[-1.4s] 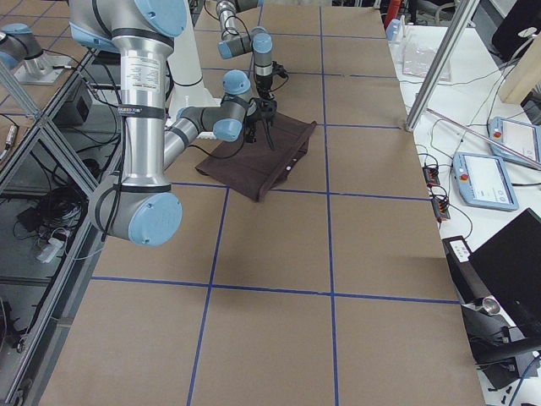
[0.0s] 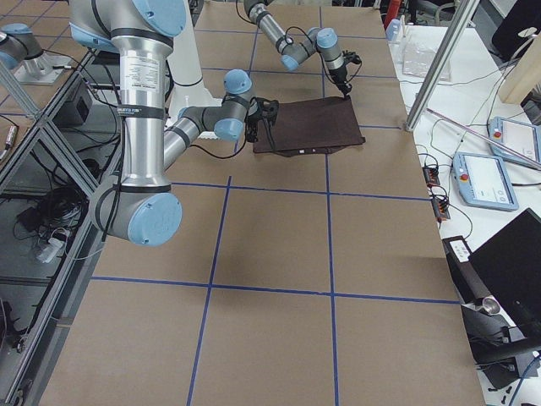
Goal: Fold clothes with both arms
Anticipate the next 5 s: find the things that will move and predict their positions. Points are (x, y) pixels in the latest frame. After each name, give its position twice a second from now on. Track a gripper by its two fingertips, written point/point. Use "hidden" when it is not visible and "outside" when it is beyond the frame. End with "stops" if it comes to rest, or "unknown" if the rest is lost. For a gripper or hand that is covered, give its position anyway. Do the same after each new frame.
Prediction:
robot's left gripper: (347, 98)/(347, 98) (358, 98)/(359, 99) (357, 83)/(362, 90) (337, 59)/(340, 66) (314, 43)/(316, 50) (308, 46)/(310, 53) (305, 48)/(307, 56) (303, 50)/(306, 57) (303, 50)/(305, 57) (284, 65)/(289, 72) (256, 86)/(263, 94)
robot's right gripper: (261, 120)/(256, 140) (263, 120)/(258, 140) (270, 126)/(265, 145) (278, 116)/(272, 133) (277, 123)/(274, 138) (271, 134)/(268, 148) (265, 141)/(262, 153) (268, 147)/(265, 159) (275, 153)/(273, 166) (283, 133)/(281, 148) (282, 118)/(280, 135)

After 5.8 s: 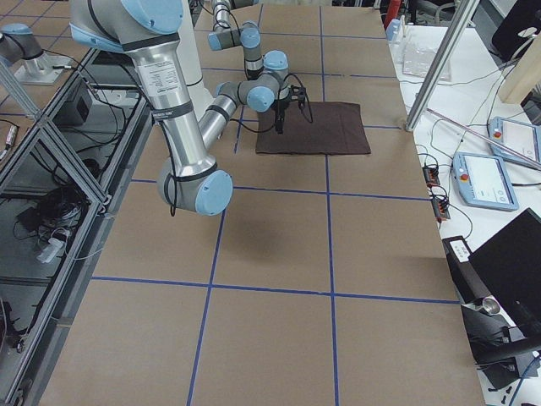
robot's left gripper: (256, 95)/(263, 104) (257, 97)/(264, 106) (259, 101)/(263, 106) (261, 105)/(261, 105) (265, 101)/(265, 101) stops
robot's right gripper: (282, 117)/(281, 133) (282, 117)/(281, 133) (282, 117)/(281, 133) (283, 117)/(281, 133) (279, 117)/(275, 133) (270, 121)/(260, 135) (268, 134)/(257, 147) (268, 138)/(257, 150) (268, 140)/(258, 151) (267, 140)/(259, 149) (267, 140)/(266, 140)

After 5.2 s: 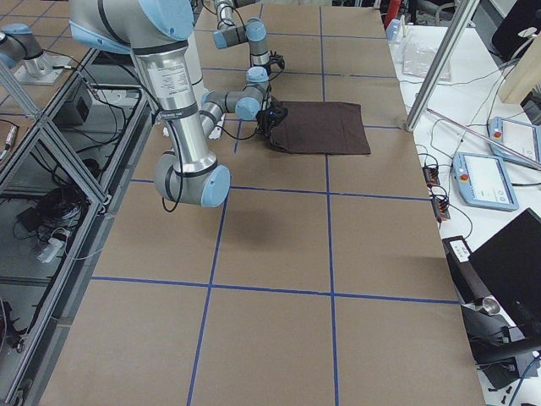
dark brown garment: (316, 128) (304, 125) (292, 122) (289, 121) (296, 122) (304, 123) stops
robot's left gripper: (267, 99)/(268, 99) (264, 93)/(264, 93) (239, 83)/(239, 83) (240, 82)/(240, 82) (287, 80)/(288, 80) (328, 85)/(331, 88) (338, 75)/(344, 82) (335, 44)/(337, 51) outside/(328, 9) outside outside
robot's right gripper: (269, 137)/(268, 138) (262, 129)/(262, 129) (244, 121)/(243, 121) (254, 118)/(253, 119) (294, 121)/(294, 121) (330, 136)/(328, 138) (349, 137)/(340, 149) (368, 158)/(362, 175) (366, 227)/(370, 252) (332, 271)/(339, 304) (308, 277)/(311, 311)

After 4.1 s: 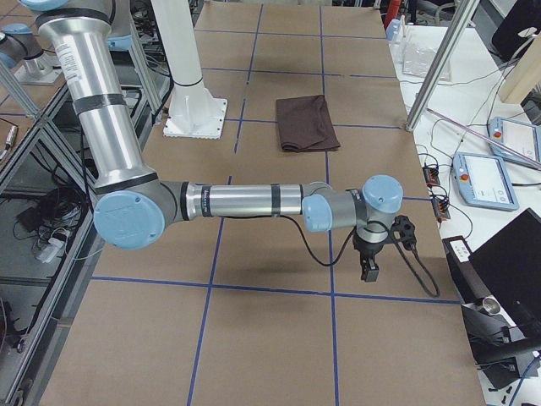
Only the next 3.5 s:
robot's right gripper: (358, 247)/(365, 275) (322, 273)/(328, 306) (305, 279)/(307, 312) (301, 279)/(303, 313) (299, 280)/(301, 314) (306, 267)/(306, 299) (308, 260)/(308, 292) (308, 260)/(308, 291)

